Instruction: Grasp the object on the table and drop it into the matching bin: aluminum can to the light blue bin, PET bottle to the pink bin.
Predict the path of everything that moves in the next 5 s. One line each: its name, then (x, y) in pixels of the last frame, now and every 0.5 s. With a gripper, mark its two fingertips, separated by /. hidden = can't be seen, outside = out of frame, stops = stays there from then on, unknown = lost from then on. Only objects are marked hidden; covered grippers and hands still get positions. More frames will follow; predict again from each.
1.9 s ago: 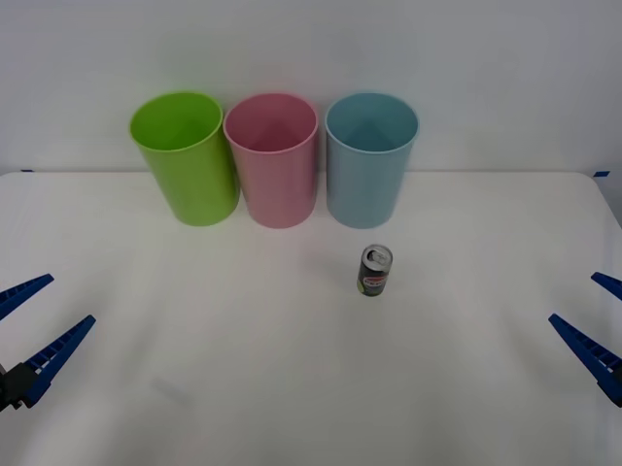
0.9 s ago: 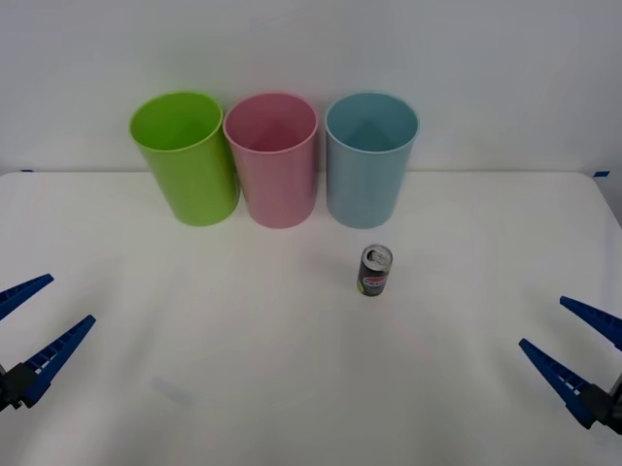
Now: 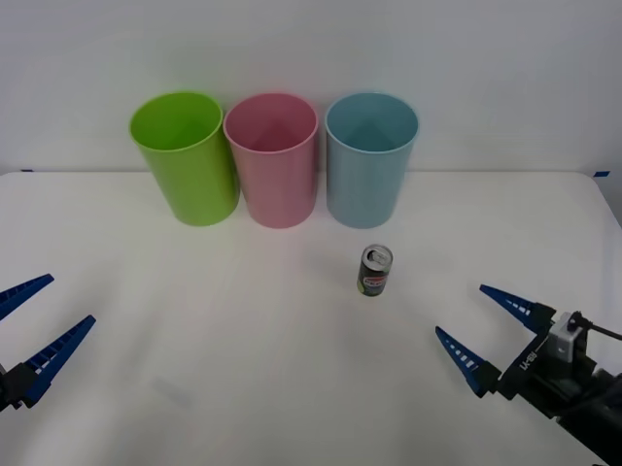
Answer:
black aluminum soda can: (374, 270) (374, 270) (374, 270) (374, 270) (374, 270) (373, 270) (368, 273) (372, 269) (389, 257) (400, 209) (411, 161)
robot's right gripper: (442, 327)/(483, 289) (402, 312)/(442, 278) (370, 299)/(410, 267) (347, 286)/(387, 257) (336, 279)/(377, 250) (341, 275)/(371, 253) (355, 265)/(358, 263) (358, 261)/(361, 259) (375, 247)/(378, 245) (383, 215)/(386, 213) (393, 153)/(396, 150)

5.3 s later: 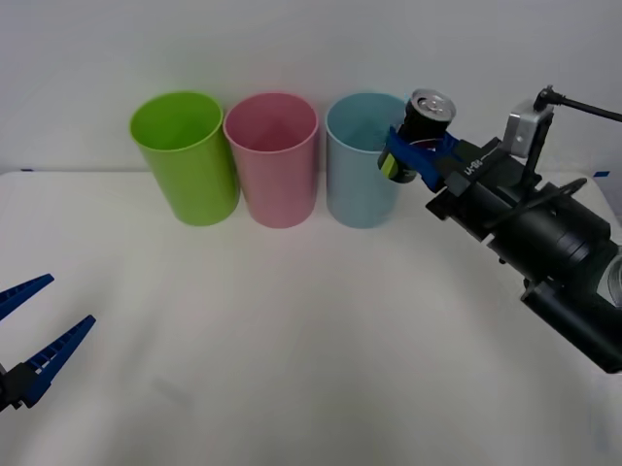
black aluminum soda can: (417, 135) (401, 100) (386, 68) (381, 64) hidden hidden hidden hidden hidden hidden hidden
robot's right gripper: (395, 117)/(398, 115) (391, 74)/(395, 73) (371, 56)/(376, 55) (368, 52)/(372, 51) (352, 56)/(388, 49) (340, 59)/(396, 48) (354, 86)/(409, 68) (379, 145)/(431, 117) (422, 222)/(471, 182) (463, 291)/(509, 243) (508, 335)/(553, 286)

